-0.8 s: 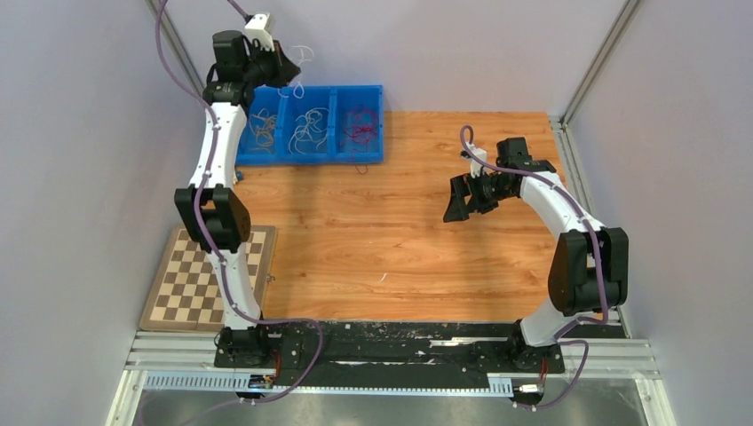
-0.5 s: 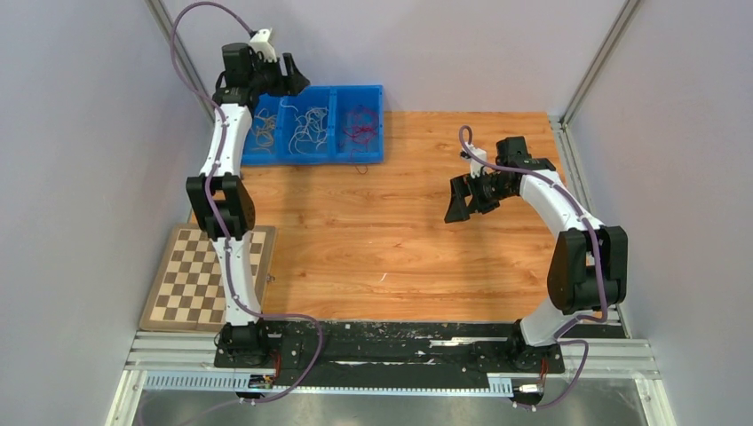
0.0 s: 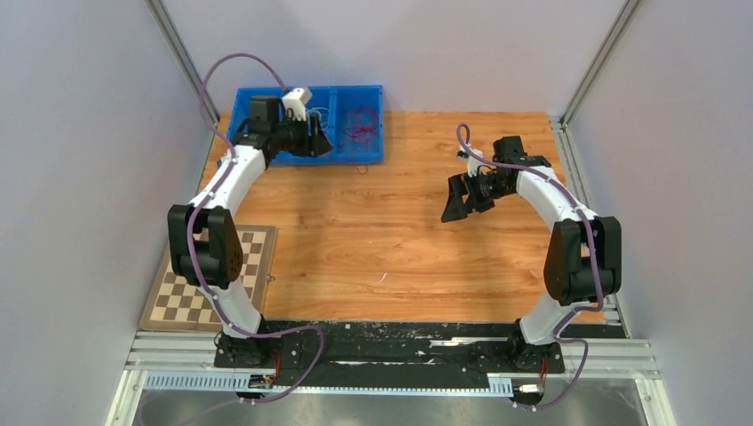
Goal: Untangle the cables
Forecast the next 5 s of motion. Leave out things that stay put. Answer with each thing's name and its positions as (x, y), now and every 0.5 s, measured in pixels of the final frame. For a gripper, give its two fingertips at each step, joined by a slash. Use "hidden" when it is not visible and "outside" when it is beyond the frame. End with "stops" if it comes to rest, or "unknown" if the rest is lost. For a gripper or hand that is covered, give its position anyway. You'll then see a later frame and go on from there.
robot's left gripper: (320, 147)/(333, 148) (344, 171)/(356, 169) (354, 169)/(366, 167) (355, 168)/(365, 164) (351, 172)/(364, 166) (358, 163)/(358, 163) (359, 145)/(359, 145) (361, 131)/(361, 131) (355, 136)/(365, 135) (346, 125)/(363, 124) (345, 156)/(358, 169)

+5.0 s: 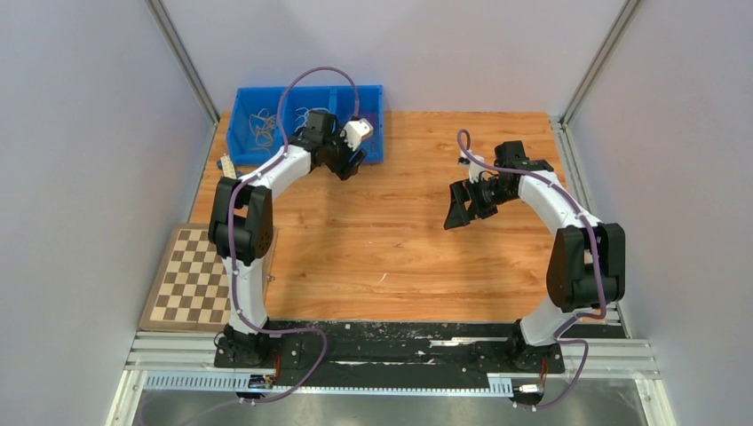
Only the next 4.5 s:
red cable: (362, 132) (362, 132) (362, 132) (362, 132) (361, 125) (360, 108) (360, 102) (361, 135) stops
robot's left gripper: (346, 157)/(358, 172) (359, 149)/(362, 168) (364, 153)/(365, 159) (368, 148)/(368, 148) (364, 111)/(364, 111) (360, 85)/(360, 85) (361, 73)/(361, 73) (339, 82)/(360, 86) (293, 85)/(319, 91) (258, 199)/(285, 197)
robot's right gripper: (445, 226)/(464, 219) (445, 227)/(464, 221) (445, 228)/(465, 221) (445, 228)/(464, 221) (445, 228)/(465, 222) (445, 228)/(464, 223) (444, 228)/(464, 222) (444, 226)/(463, 220) (454, 212)/(475, 201) (457, 214)/(481, 207)

